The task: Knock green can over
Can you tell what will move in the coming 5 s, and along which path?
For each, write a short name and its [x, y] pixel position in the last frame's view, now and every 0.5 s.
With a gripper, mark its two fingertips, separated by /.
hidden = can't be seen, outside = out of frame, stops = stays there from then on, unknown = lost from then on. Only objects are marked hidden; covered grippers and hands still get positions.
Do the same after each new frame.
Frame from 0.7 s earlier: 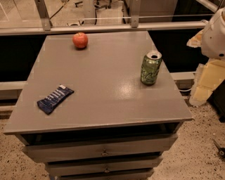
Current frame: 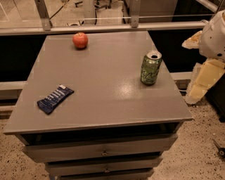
green can: [151, 68] [151, 68] [151, 68] [151, 68] [151, 68] [151, 68] [142, 71] [127, 76] [109, 90] [96, 102] [96, 103]
robot gripper: [183, 45]/[188, 101] [171, 48]/[172, 99] [159, 50]/[156, 98] [159, 50]/[154, 95] [159, 50]/[152, 93] [159, 51]/[149, 92] [149, 57]/[139, 98] [131, 64]/[123, 106] [113, 63]/[108, 109] [103, 61]/[99, 110] [111, 55]/[108, 103]

